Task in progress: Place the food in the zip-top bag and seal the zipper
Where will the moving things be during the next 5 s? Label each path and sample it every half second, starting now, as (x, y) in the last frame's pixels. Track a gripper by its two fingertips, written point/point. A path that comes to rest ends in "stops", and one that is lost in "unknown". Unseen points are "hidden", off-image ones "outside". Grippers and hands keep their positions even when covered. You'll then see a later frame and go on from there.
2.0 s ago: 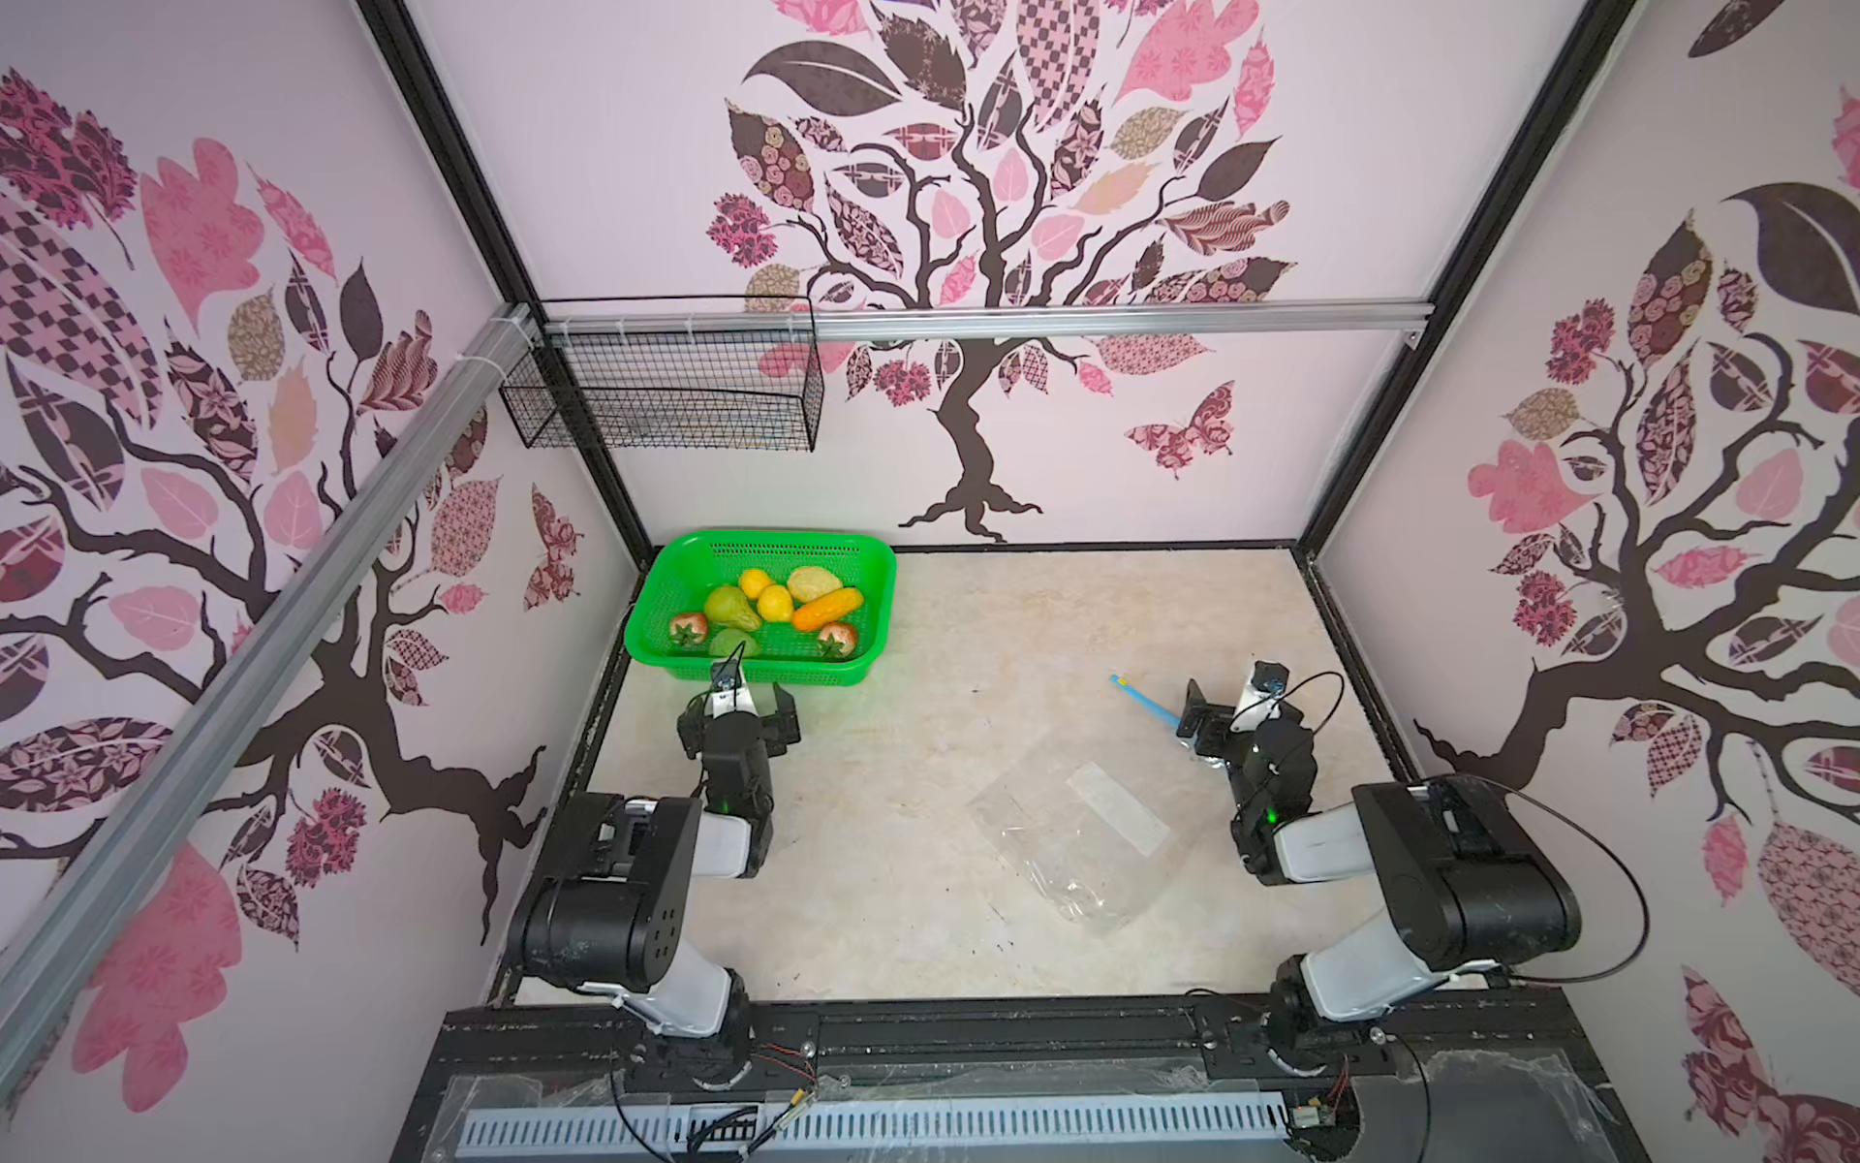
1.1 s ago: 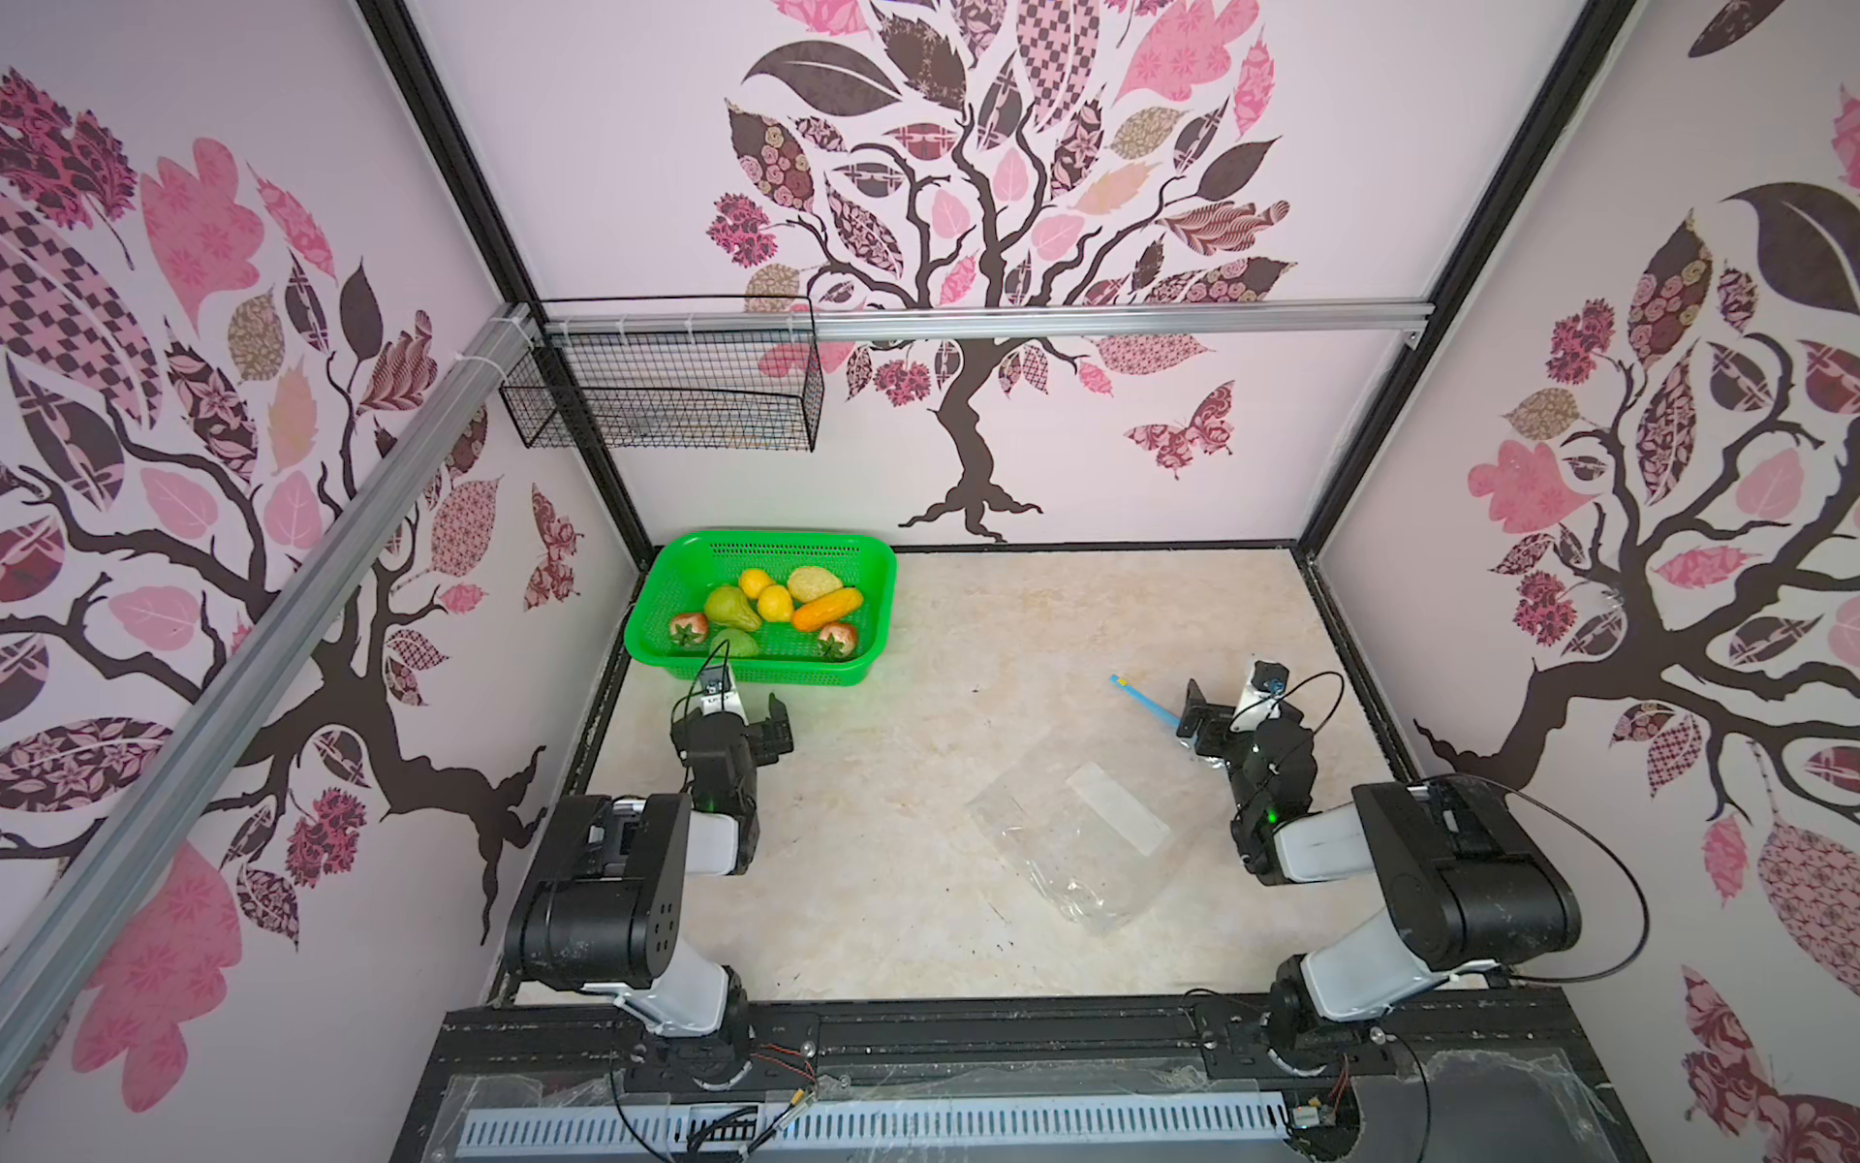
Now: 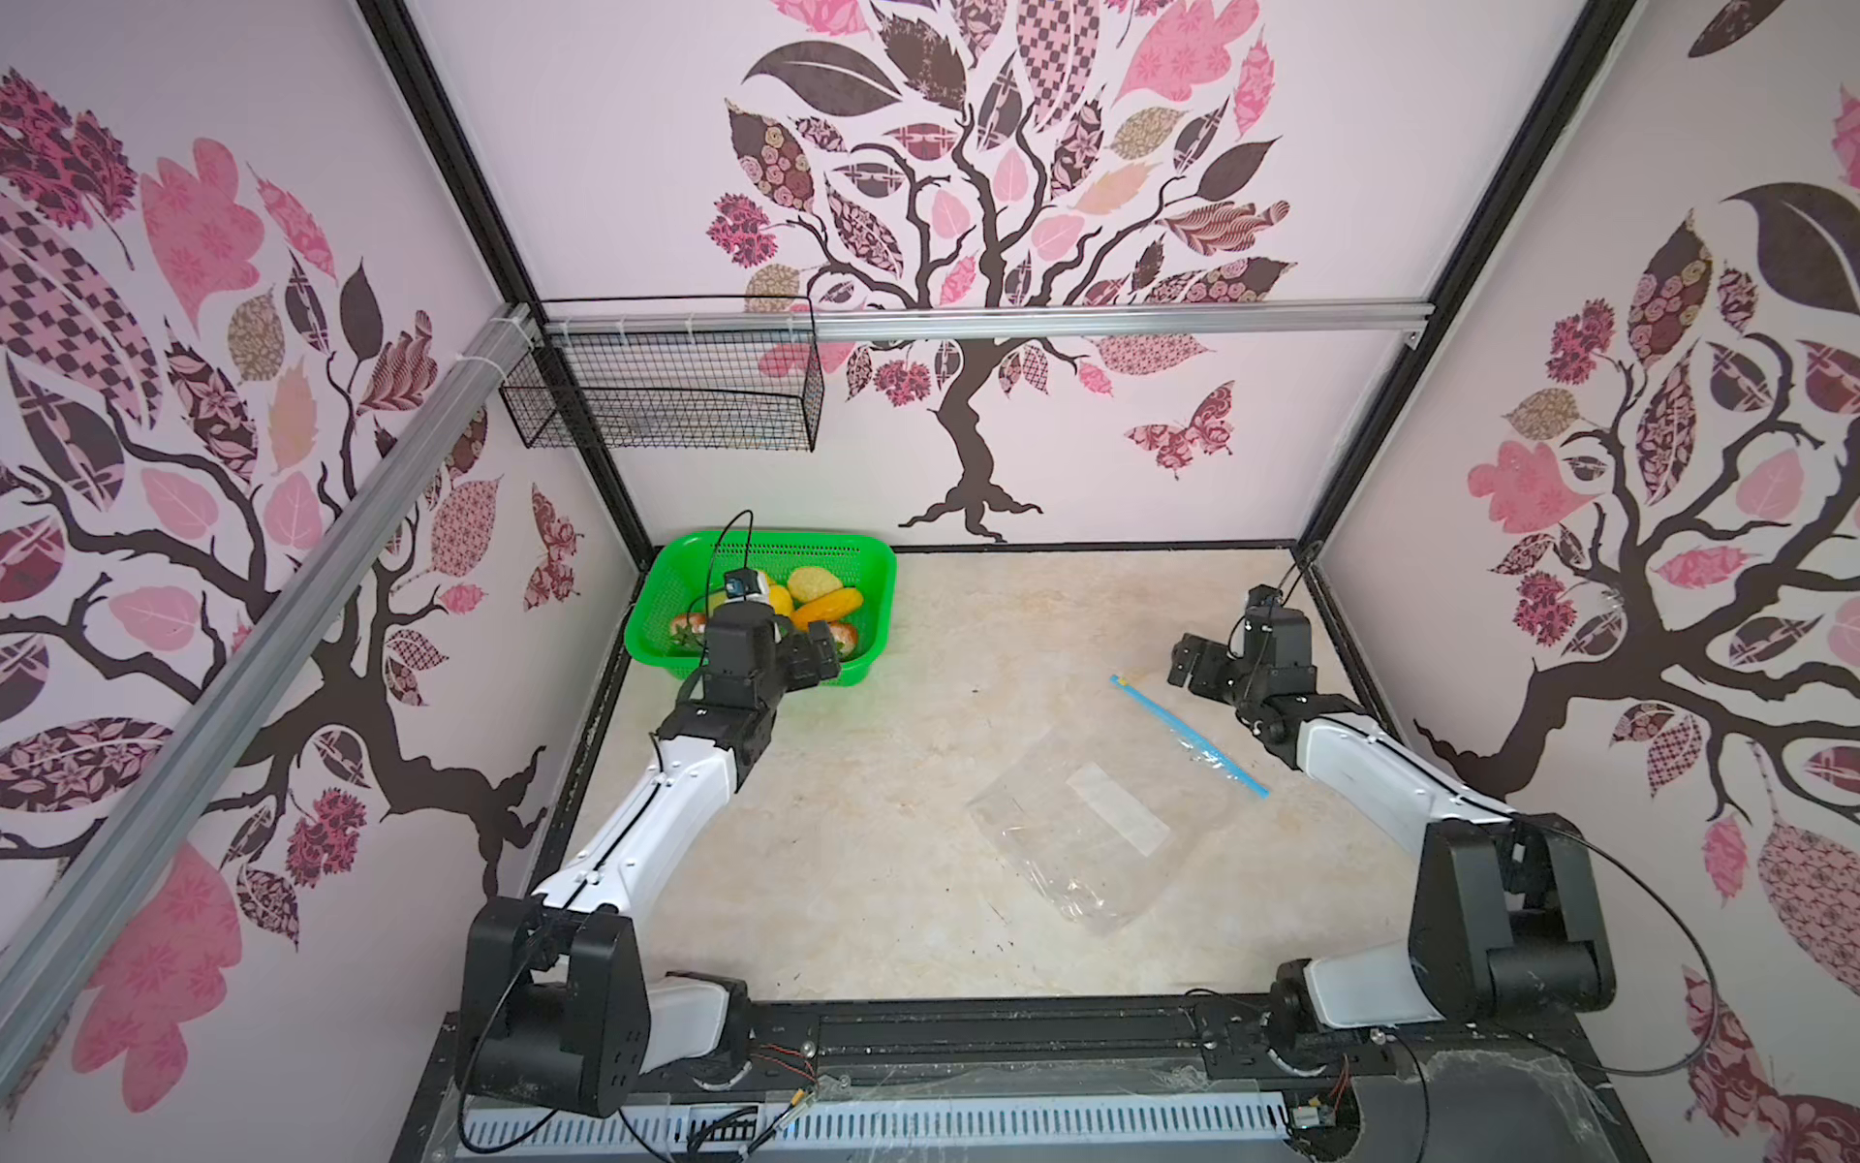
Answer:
clear zip-top bag with blue zipper: (1116, 802) (1116, 802) (1116, 802) (1091, 807) (1084, 808) (1084, 808) (1082, 801) (1053, 753) (1044, 741) (1036, 739) (1028, 740)
robot's left gripper: (757, 643)/(827, 628) (855, 671)/(922, 673) (866, 678)/(931, 681) (861, 675)/(927, 676) (900, 721)/(968, 725) (921, 832)/(989, 830) (956, 835)/(974, 834) (902, 723)/(933, 731) (923, 673)/(970, 679) (956, 738)/(997, 733) (947, 745)/(987, 738)
robot's right gripper: (1176, 649)/(1240, 668) (1163, 711)/(1220, 722) (1143, 723)/(1187, 725) (1149, 723)/(1150, 723) (1114, 716)/(1144, 729) (1128, 688)/(1182, 713) (1158, 661)/(1216, 687) (1146, 683)/(1199, 706) (1129, 717)/(1164, 733) (1117, 721)/(1141, 734) (1112, 729)/(1132, 741)

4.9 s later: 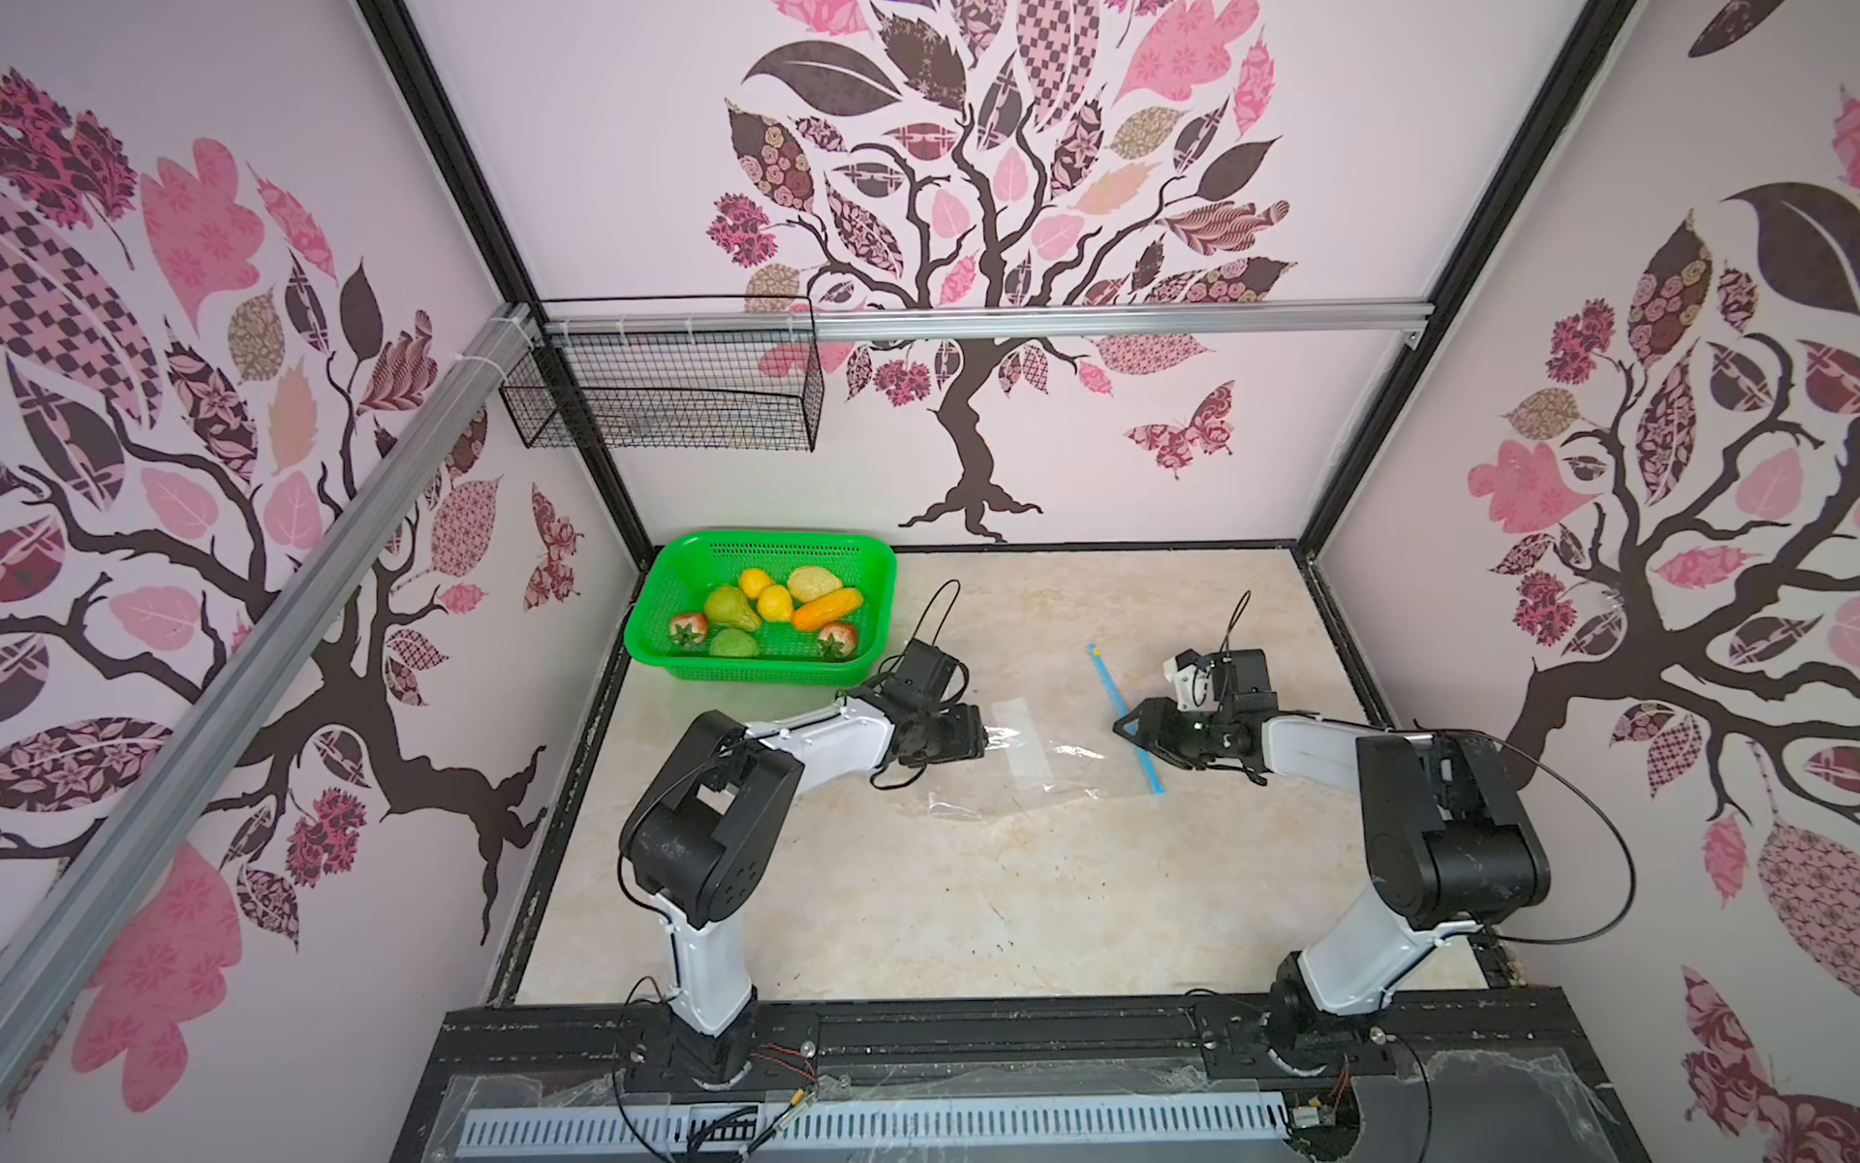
clear zip-top bag with blue zipper: (1032, 741) (1012, 737) (992, 740) (993, 734) (997, 701) (991, 698) (988, 701) (982, 704) (982, 707) (953, 692) (953, 695)
robot's left gripper: (946, 747)/(986, 740) (952, 746)/(991, 739) (967, 755)/(1004, 747) (966, 755)/(1004, 744) (1000, 670)/(1039, 660) (1007, 680)/(1050, 673) (1035, 686)/(1081, 686) (1051, 693)/(1069, 694) (1059, 691)/(1060, 691) (1022, 669)/(1023, 669) (1023, 670)/(1024, 670)
robot's right gripper: (1114, 727)/(1137, 740) (1102, 727)/(1108, 733) (1071, 741)/(1083, 750) (1080, 749)/(1081, 749) (1076, 704)/(1077, 704) (1070, 706)/(1071, 705) (1061, 711)/(1062, 711) (1055, 719)/(1056, 719) (1047, 725)/(1057, 721) (1081, 696)/(1112, 698) (1048, 679)/(1074, 689)

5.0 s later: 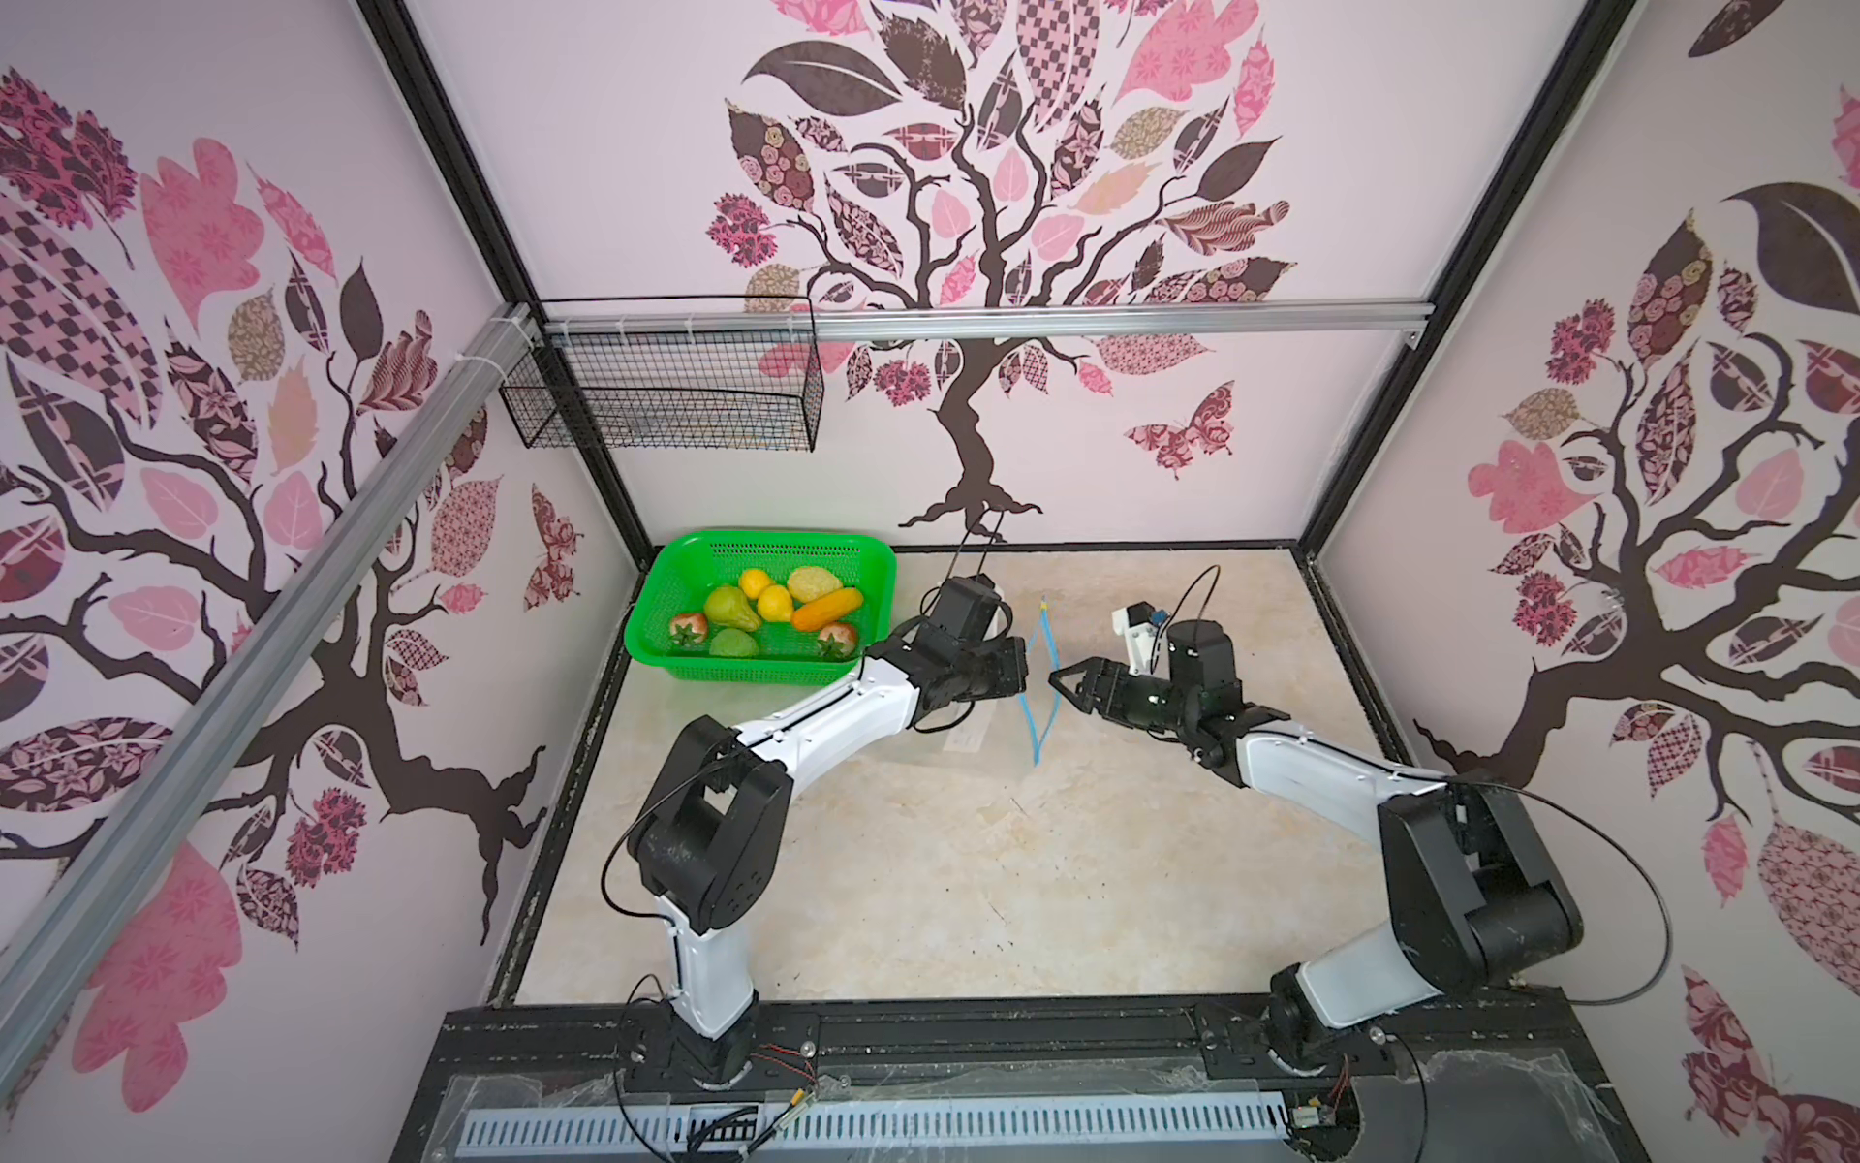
clear zip-top bag with blue zipper: (953, 695) (962, 701) (988, 715) (1124, 641) (1185, 624) (1136, 698) stops
robot's left gripper: (1023, 670)/(1024, 670) (1022, 677)/(1027, 676) (1042, 682)/(1074, 679) (1063, 627)/(1097, 623) (1004, 667)/(1047, 648) (996, 677)/(1038, 659) (1023, 673)/(1064, 658) (1028, 687)/(1061, 677) (1043, 687)/(1045, 687) (1019, 697)/(1050, 694) (917, 606)/(966, 595)
robot's right gripper: (1048, 679)/(1074, 689) (1047, 690)/(1049, 691) (1070, 686)/(1071, 686) (1200, 556)/(1201, 556) (1107, 623)/(1108, 623) (1054, 660)/(1055, 660) (1060, 668)/(1061, 669) (1060, 675)/(1061, 675) (1095, 664)/(1096, 664) (1102, 662)/(1103, 662) (1081, 662)/(1082, 662)

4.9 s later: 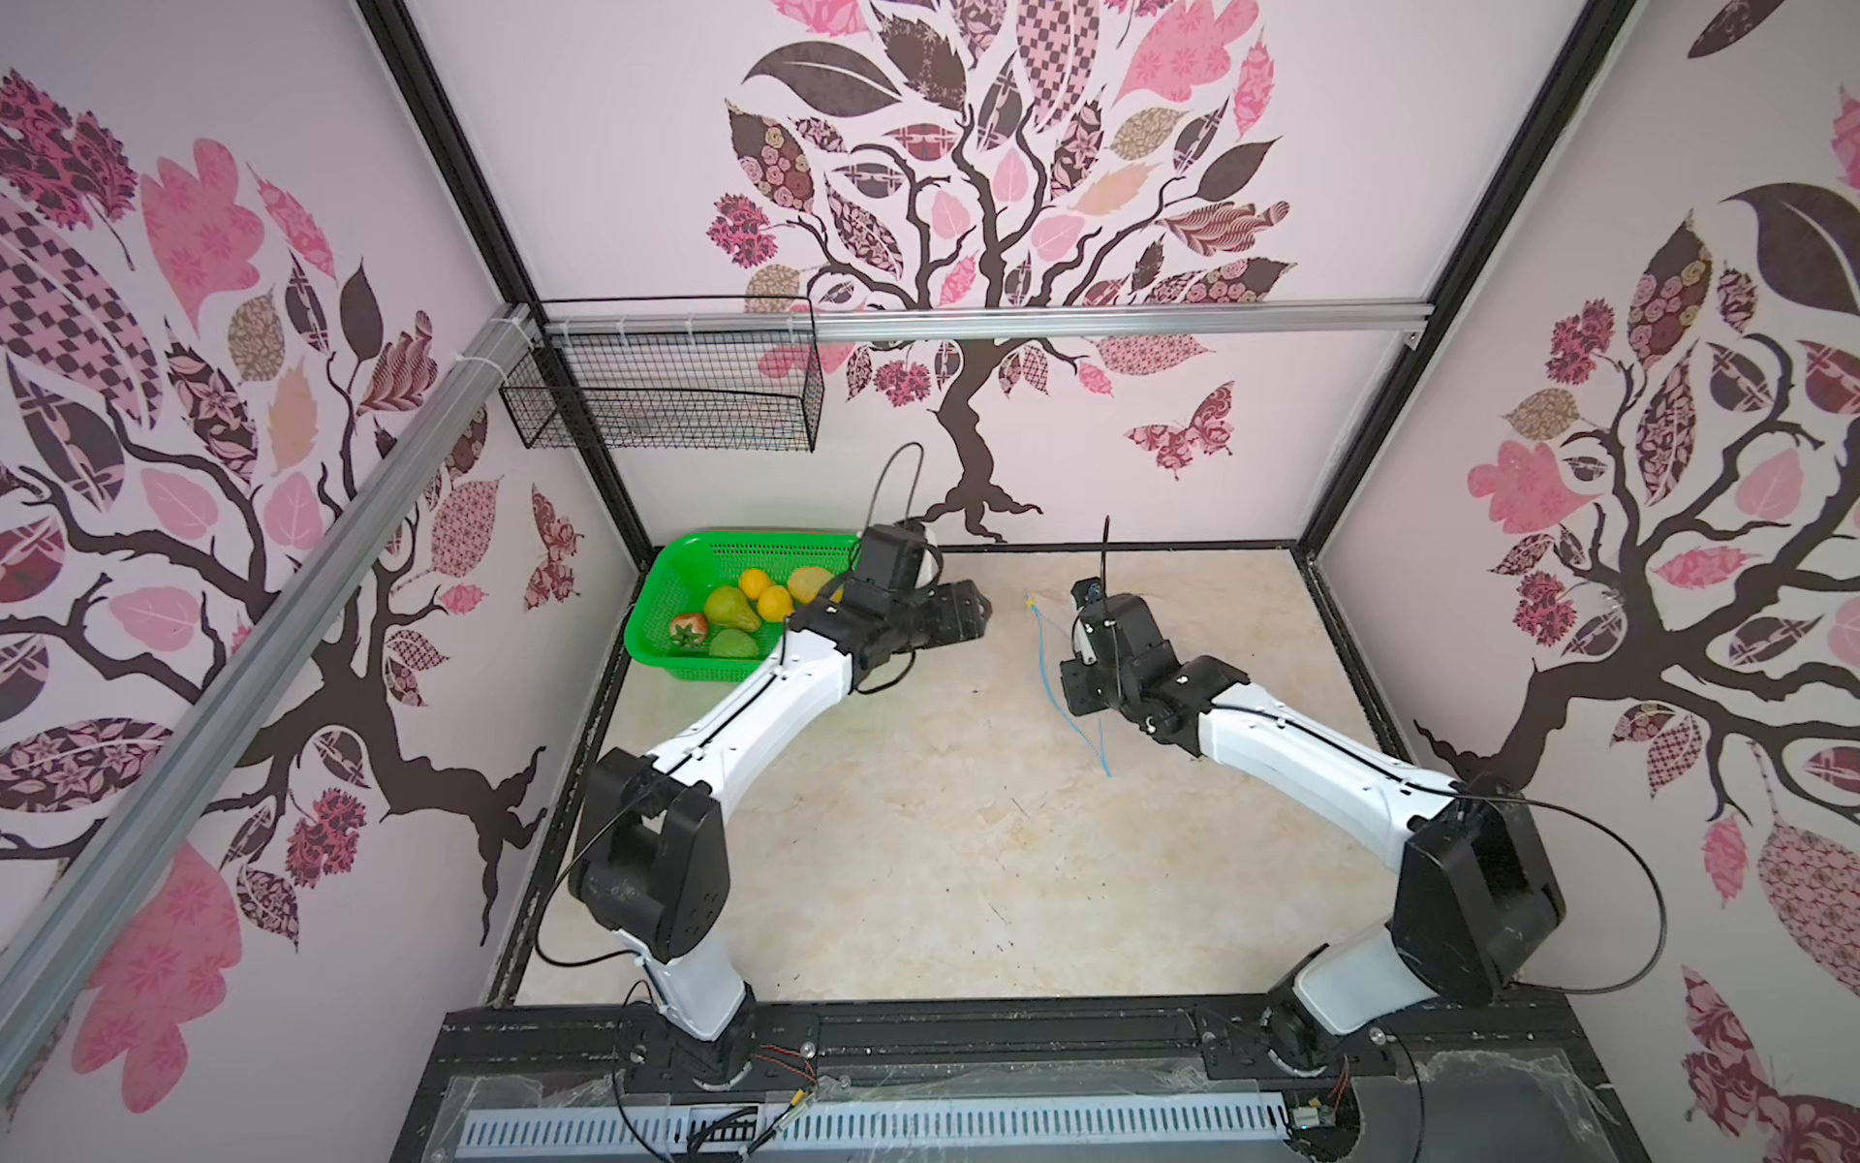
green plastic basket: (761, 605) (766, 611) (785, 635) (804, 659) (814, 672) stops
long orange toy food: (828, 608) hidden hidden hidden (881, 692) (881, 692) (888, 692) (894, 687) (913, 675) (969, 644) (1023, 653)
pale yellow potato: (814, 584) hidden hidden hidden (875, 657) (875, 657) (875, 657) hidden hidden hidden (866, 654)
red apple: hidden (837, 640) hidden hidden hidden (875, 730) stops
red fruit with green top: (686, 631) (691, 634) (710, 647) (728, 659) (738, 666) hidden hidden hidden (738, 666) stops
green pear: (729, 608) (734, 612) (752, 629) (770, 645) (779, 654) hidden hidden hidden hidden (779, 654) (779, 654)
green mango: (732, 643) hidden hidden hidden hidden (767, 707) (767, 707) hidden hidden hidden (767, 707)
small yellow-orange fruit: (756, 581) (762, 586) (784, 605) (807, 624) (820, 634) hidden hidden hidden hidden hidden (820, 634)
yellow lemon: (776, 602) hidden hidden hidden hidden hidden hidden hidden hidden hidden (820, 672)
robot's left gripper: (941, 621)/(990, 610) (831, 633)/(877, 618) (863, 656)/(909, 642) (885, 738)/(932, 724) (844, 717)/(891, 696) (847, 657)/(895, 662) (851, 692)/(893, 706) (861, 704)/(885, 713) (870, 697)/(891, 703) (936, 666)/(956, 664) (1039, 697)/(1056, 692)

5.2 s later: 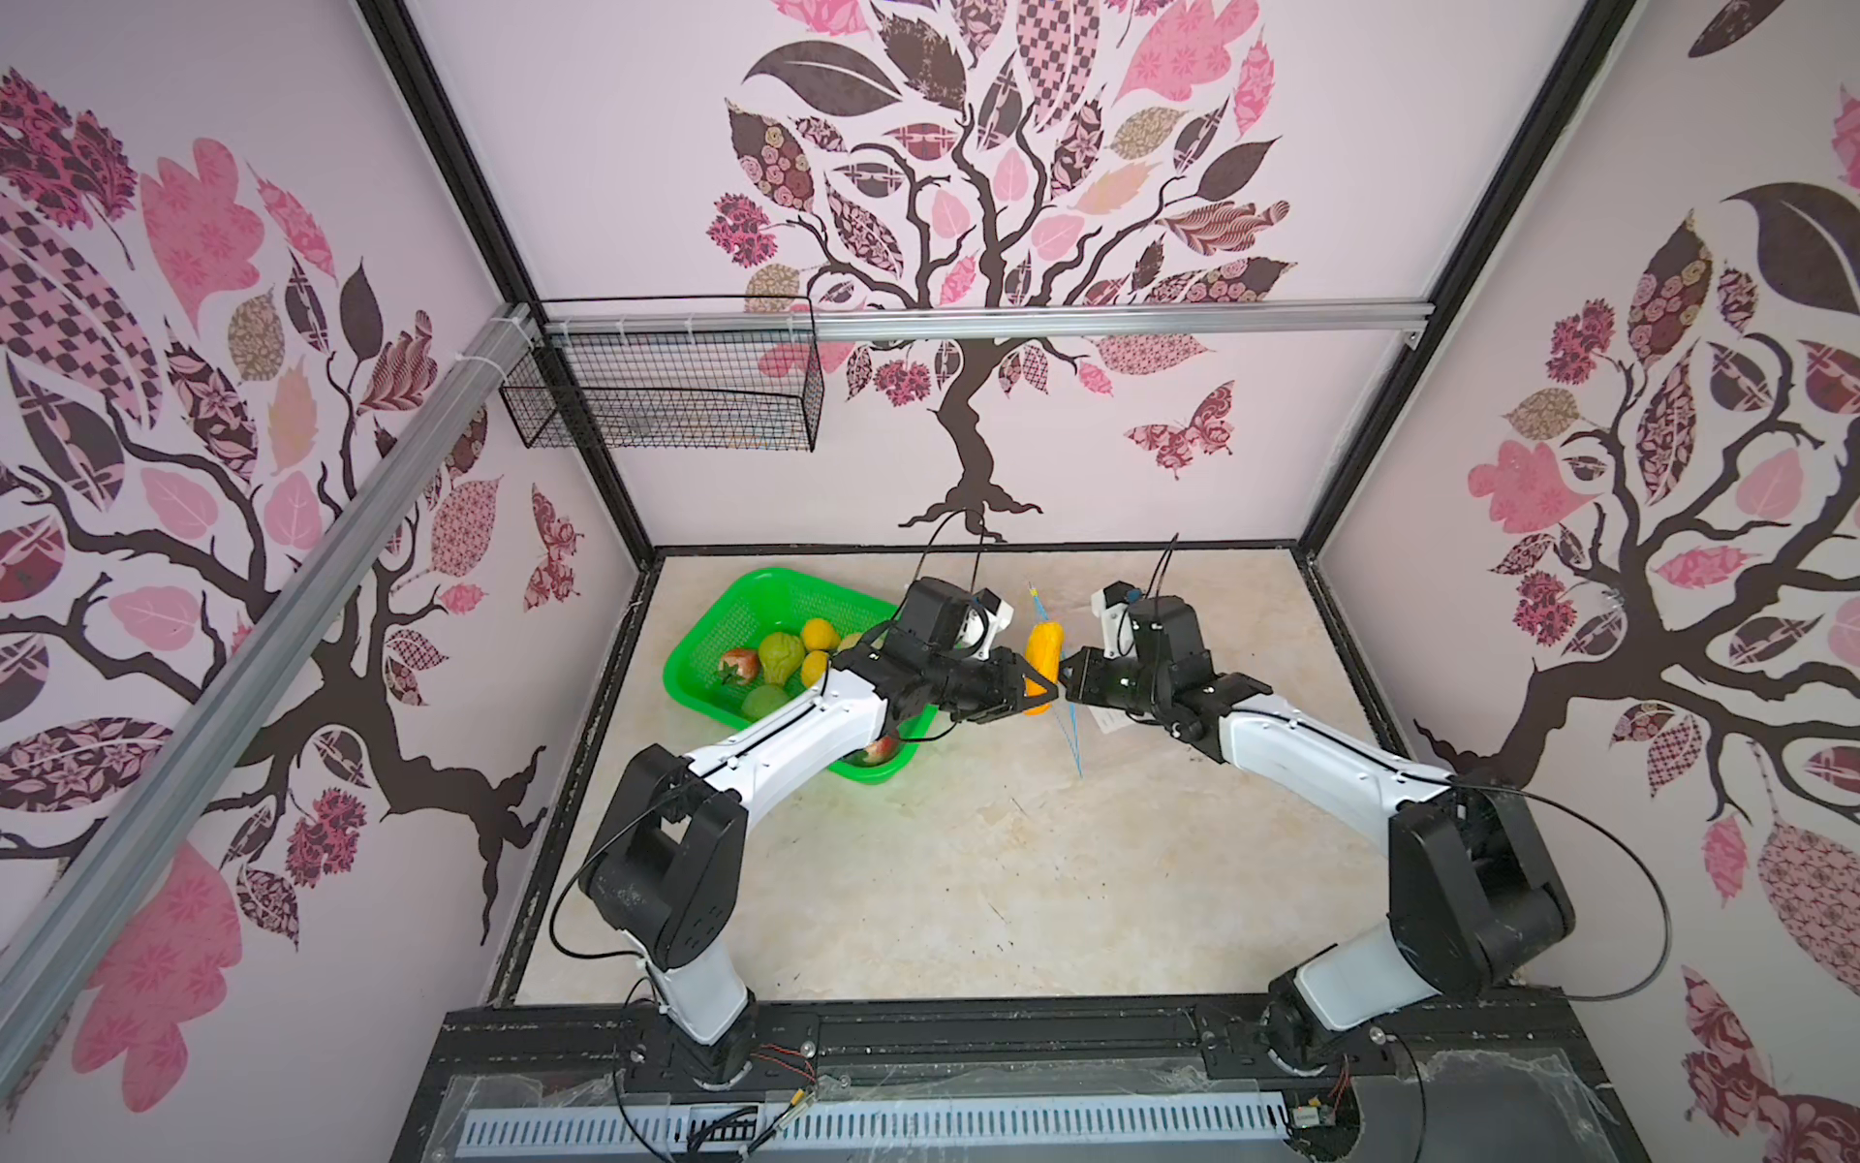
long orange toy food: (1040, 663) (1029, 686) (1023, 689) (1023, 701) (1086, 720) (1118, 722) (1136, 724) stops
robot's left gripper: (1037, 702)/(1054, 696) (1023, 721)/(1041, 715) (1015, 720)/(1034, 714) (1010, 723)/(1045, 711) (1008, 697)/(1050, 684) (958, 698)/(997, 682) (1027, 719)/(1034, 717) (977, 696)/(995, 693) (945, 673)/(987, 666) (831, 616)/(873, 603) (842, 648)/(883, 644)

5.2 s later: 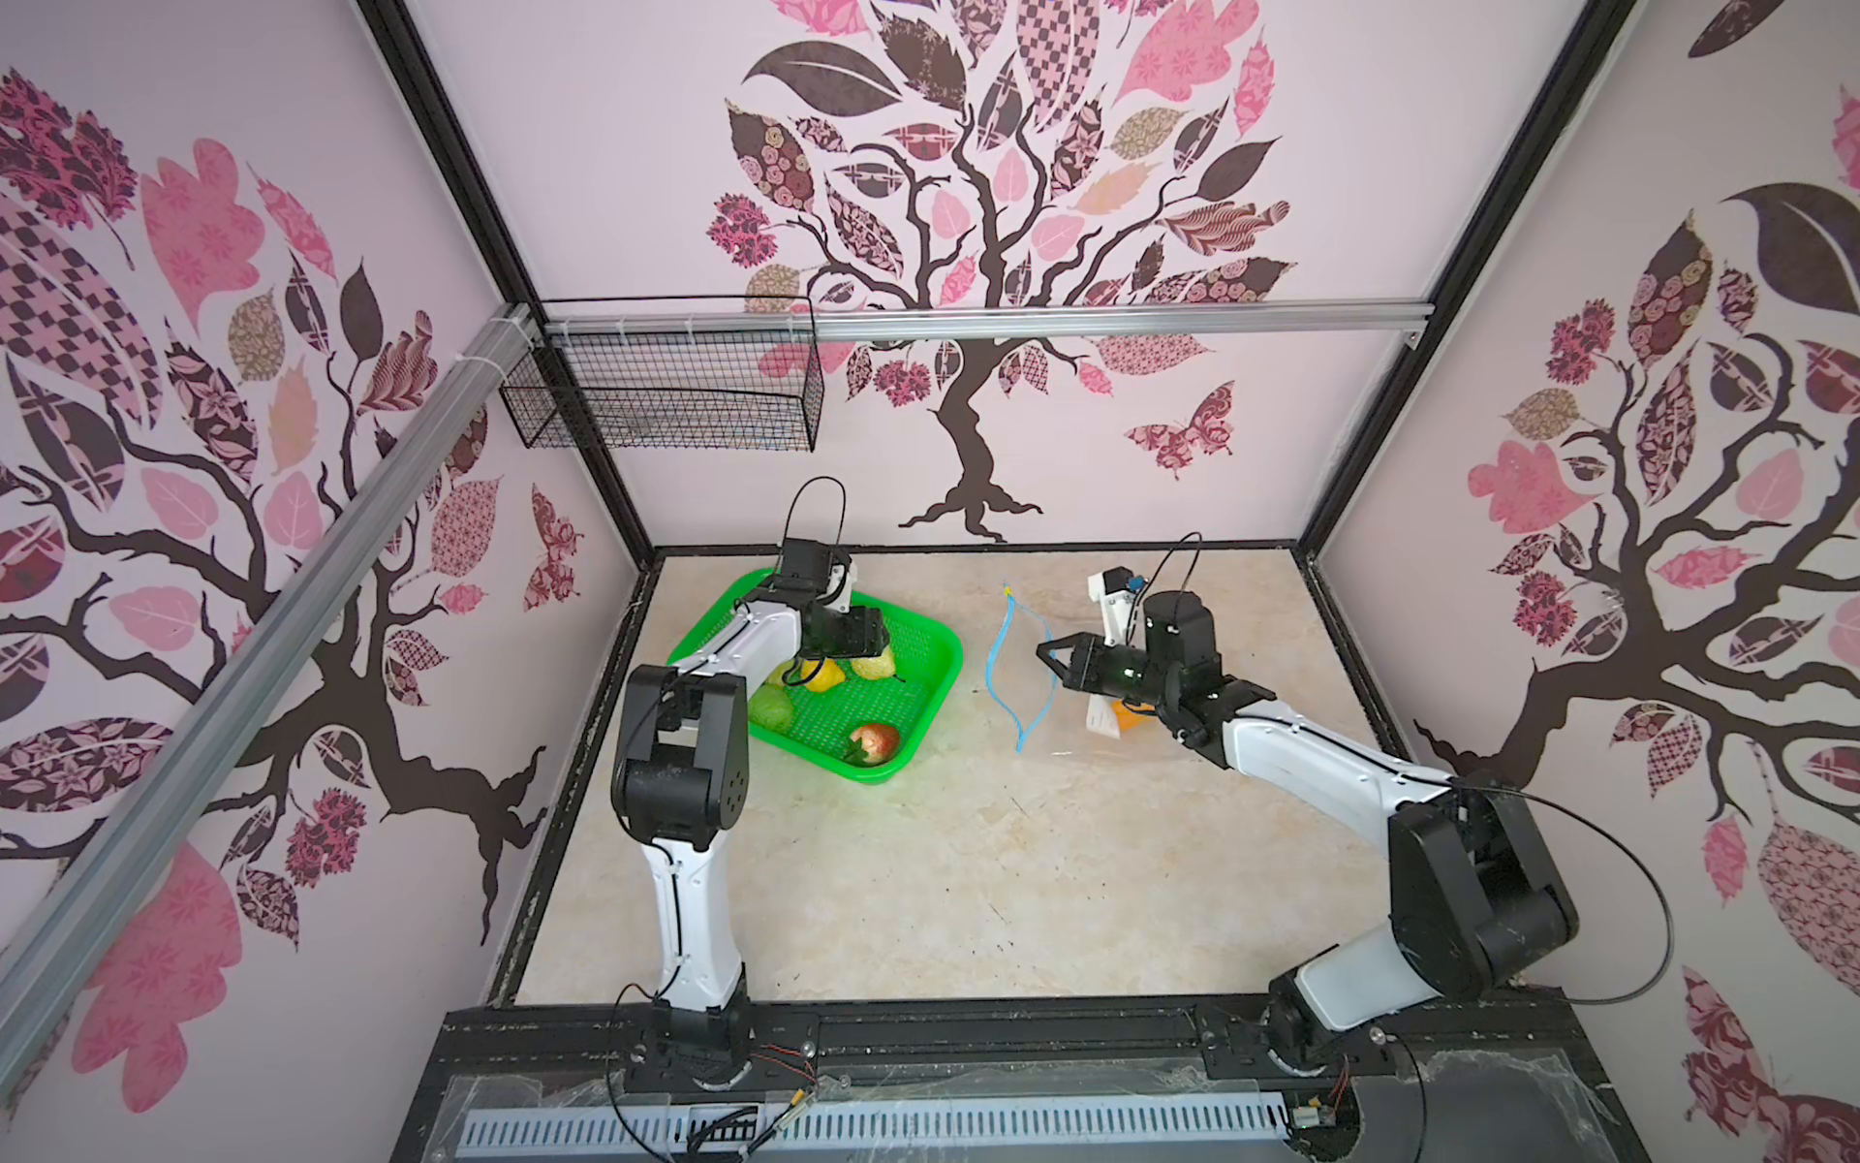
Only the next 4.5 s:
pale yellow potato: (869, 660) (875, 664) (876, 658) (881, 655) (936, 659) (1012, 672) (1033, 704) (1066, 731) (1101, 739) (1101, 739)
robot's left gripper: (844, 641)/(885, 638) (856, 657)/(902, 657) (855, 659)/(896, 659) (856, 637)/(893, 636) (933, 662)/(970, 663) (1005, 671)/(1040, 675) (1007, 673)/(1042, 676) (994, 686)/(1049, 687) (909, 616)/(963, 607) (776, 662)/(828, 637)

